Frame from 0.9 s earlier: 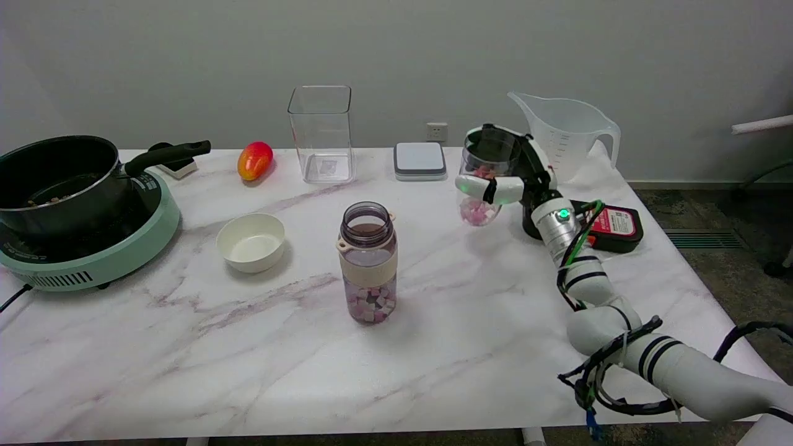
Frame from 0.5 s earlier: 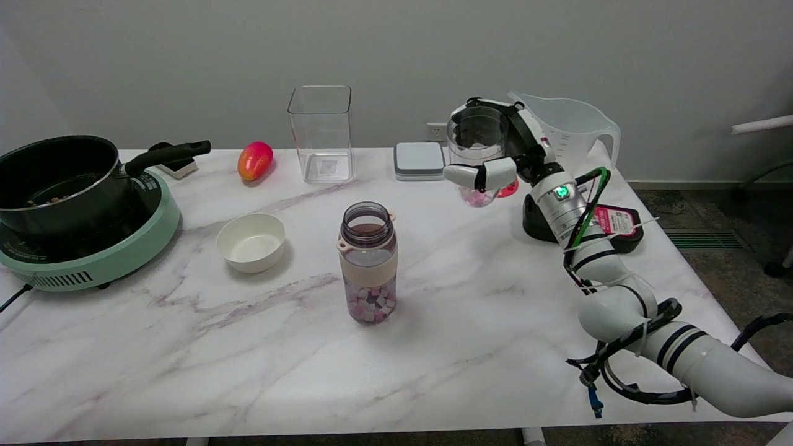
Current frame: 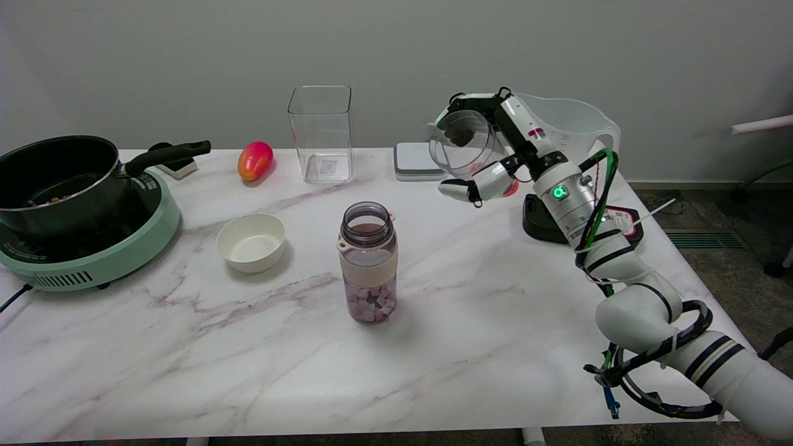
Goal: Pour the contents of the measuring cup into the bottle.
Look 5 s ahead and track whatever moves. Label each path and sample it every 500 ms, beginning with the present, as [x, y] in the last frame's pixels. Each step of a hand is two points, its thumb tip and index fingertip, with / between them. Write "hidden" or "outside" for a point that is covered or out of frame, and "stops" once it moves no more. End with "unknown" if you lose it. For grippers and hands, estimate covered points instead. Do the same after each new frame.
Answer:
clear plastic measuring cup: [475, 151] [462, 156] [440, 158] [417, 159] [416, 164] [424, 162] [421, 157] [413, 158] [404, 158] [405, 153] [406, 147]
five-fingered robot hand: [441, 187]/[441, 129] [434, 199]/[423, 133] [418, 203]/[398, 138] [402, 206]/[373, 144] [405, 211]/[370, 151] [416, 207]/[379, 152] [415, 202]/[377, 147] [407, 205]/[365, 152] [398, 208]/[354, 156] [400, 203]/[352, 154] [404, 197]/[353, 151]

